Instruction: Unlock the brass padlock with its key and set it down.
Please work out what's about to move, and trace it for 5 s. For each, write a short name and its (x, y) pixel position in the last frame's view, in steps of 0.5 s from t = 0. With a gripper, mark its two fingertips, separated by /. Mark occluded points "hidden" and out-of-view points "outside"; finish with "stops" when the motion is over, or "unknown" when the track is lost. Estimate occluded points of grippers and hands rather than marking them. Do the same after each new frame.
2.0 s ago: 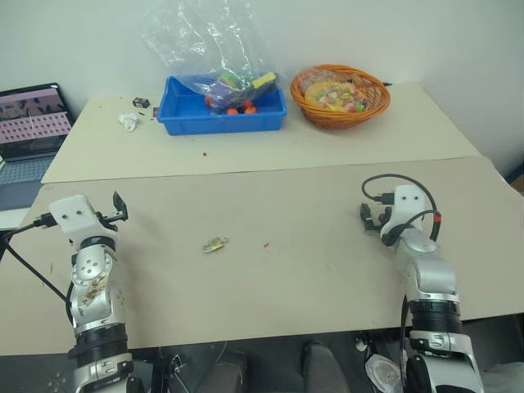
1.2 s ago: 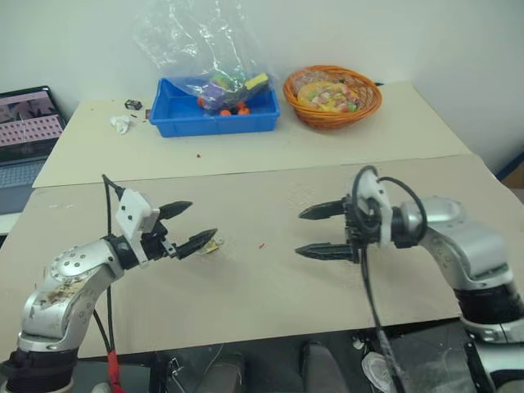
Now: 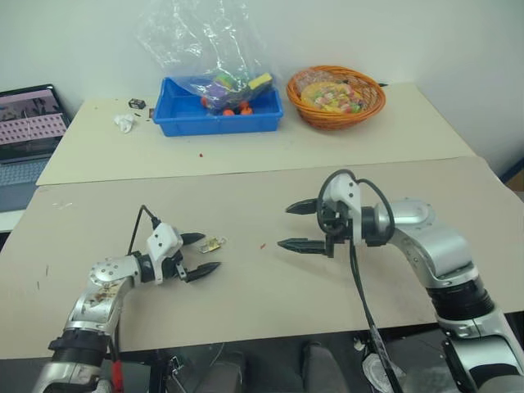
brass padlock: (210, 246) (210, 246) (205, 250) (202, 229) (216, 234) (224, 231) (228, 230) (228, 230) (224, 232) (222, 233) (227, 230)
small silver key: (223, 241) (223, 241) (216, 246) (213, 223) (228, 228) (237, 225) (239, 226) (239, 225) (235, 227) (235, 228) (239, 225)
left gripper: (206, 236)/(221, 263) (214, 230)/(229, 254) (211, 243)/(217, 254) (210, 218)/(215, 230) (224, 223)/(228, 237) (233, 219)/(235, 233) (236, 219)/(239, 233) (236, 219)/(238, 233) (232, 221)/(234, 235) (231, 221)/(233, 235) (235, 219)/(238, 233)
right gripper: (285, 210)/(277, 243) (285, 209)/(275, 241) (285, 202)/(275, 235) (281, 194)/(271, 227) (264, 205)/(256, 228) (246, 215)/(239, 237) (240, 220)/(236, 229) (239, 223)/(237, 226) (236, 226)/(234, 225) (235, 224)/(233, 222) (240, 220)/(237, 217)

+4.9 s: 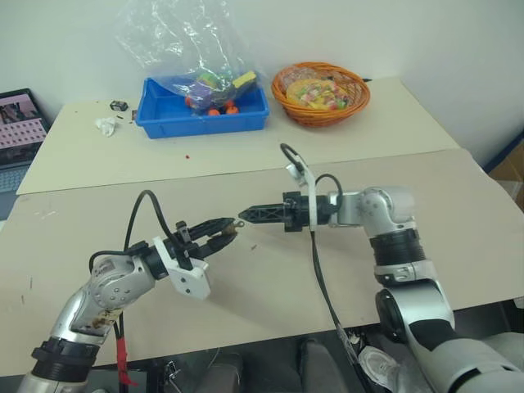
brass padlock: (227, 230) (228, 232) (227, 233) (226, 233) (226, 230) (228, 221) (230, 213) (249, 214) (245, 227) (245, 231) (244, 240)
left gripper: (235, 219)/(237, 233) (237, 219)/(239, 234) (237, 220)/(237, 236) (237, 220)/(237, 237) (235, 217)/(237, 236) (230, 208)/(237, 237) (224, 200)/(237, 238) (224, 231)/(228, 239) (232, 242)/(236, 250) (235, 247)/(237, 250) (237, 242)/(239, 245)
right gripper: (241, 218)/(238, 214) (235, 229)/(232, 228) (230, 232)/(225, 233) (228, 234)/(224, 236) (227, 231)/(224, 231) (230, 224)/(227, 225) (232, 216)/(229, 218) (251, 218)/(247, 220) (247, 231)/(244, 234) (247, 234)/(244, 237) (247, 243)/(244, 246)

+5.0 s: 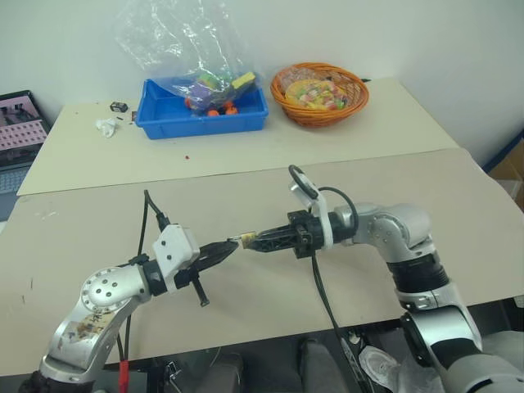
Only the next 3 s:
brass padlock: (244, 240) (245, 253) (246, 255) (273, 247) (279, 251) (281, 250) (284, 249)
right gripper: (247, 243)/(244, 246) (248, 258)/(245, 261) (250, 260)/(246, 263) (277, 251)/(274, 253) (282, 254)/(279, 254) (286, 252)/(281, 247) (304, 247)/(300, 245)

